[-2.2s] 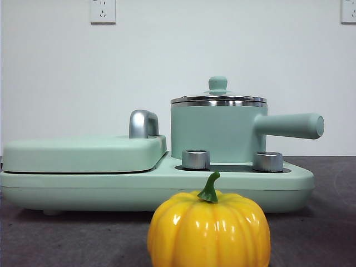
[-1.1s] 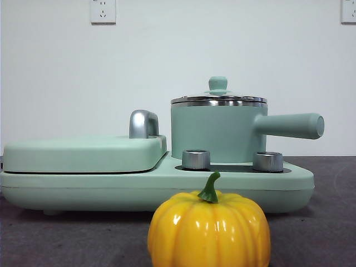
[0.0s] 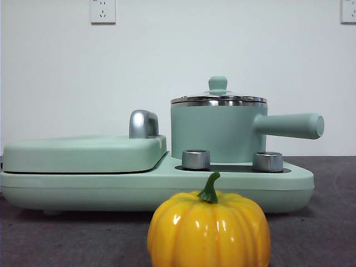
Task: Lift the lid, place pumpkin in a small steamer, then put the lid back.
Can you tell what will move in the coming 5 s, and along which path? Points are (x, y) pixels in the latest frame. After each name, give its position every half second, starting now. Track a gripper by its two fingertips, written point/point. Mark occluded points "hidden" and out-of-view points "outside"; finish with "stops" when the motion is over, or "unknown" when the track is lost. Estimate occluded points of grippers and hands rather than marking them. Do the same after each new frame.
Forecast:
glass lid with green knob: (219, 94) (219, 94) (219, 94) (219, 94) (219, 94) (219, 94) (219, 94) (219, 92) (207, 76) (176, 43) (130, 29)
left gripper: outside outside (169, 33)/(200, 0) (191, 57)/(226, 33) (203, 75)/(238, 60) (208, 87)/(241, 80) (210, 91)/(235, 88) (213, 90)/(228, 87) (200, 72)/(216, 69) (169, 34)/(185, 31) (124, 21)/(141, 18)

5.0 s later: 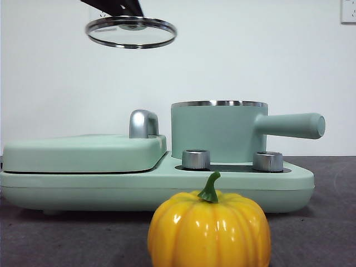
glass lid with green knob: (131, 29) (111, 32) (99, 35) stops
yellow toy pumpkin: (209, 231) (209, 231) (209, 231) (209, 231) (209, 231) (213, 231) (219, 223) (188, 81) (208, 66) (217, 99) (218, 126)
left gripper: (126, 21)/(142, 18) (106, 23)/(122, 21) (95, 25)/(111, 24) stops
right gripper: outside outside (204, 137)/(285, 174) (180, 185)/(259, 195) (161, 221)/(236, 205) (156, 266)/(237, 239) (176, 257)/(248, 223) (155, 89)/(221, 84) (182, 72)/(232, 74) (195, 105)/(238, 105) (196, 131)/(238, 131)

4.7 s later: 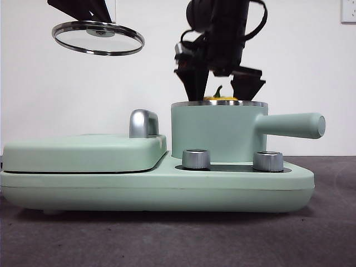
glass lid with green knob: (99, 35) (99, 35) (99, 35) (99, 35) (99, 35) (113, 32) (153, 28) (194, 57) (221, 83) (220, 92) (219, 94)
yellow toy pumpkin: (218, 113) (218, 134) hidden hidden hidden hidden hidden hidden hidden hidden hidden
left gripper: (95, 25)/(111, 24) (95, 25)/(111, 24) (95, 25)/(111, 24) (95, 25)/(111, 24) (95, 25)/(111, 24) (107, 22)/(124, 19) (146, 18)/(162, 16) (187, 48)/(204, 45) (214, 77)/(230, 73) (214, 91)/(229, 88) (213, 91)/(228, 89)
right gripper: (197, 118)/(238, 118) (196, 139)/(238, 139) (193, 142)/(240, 141) (191, 125)/(234, 125) (195, 68)/(236, 72) outside outside outside outside outside outside

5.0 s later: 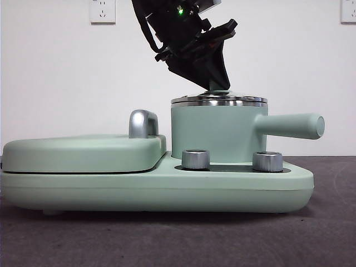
left gripper: (213, 91)/(228, 89) (206, 89)/(237, 86) outside outside outside outside outside outside outside outside outside

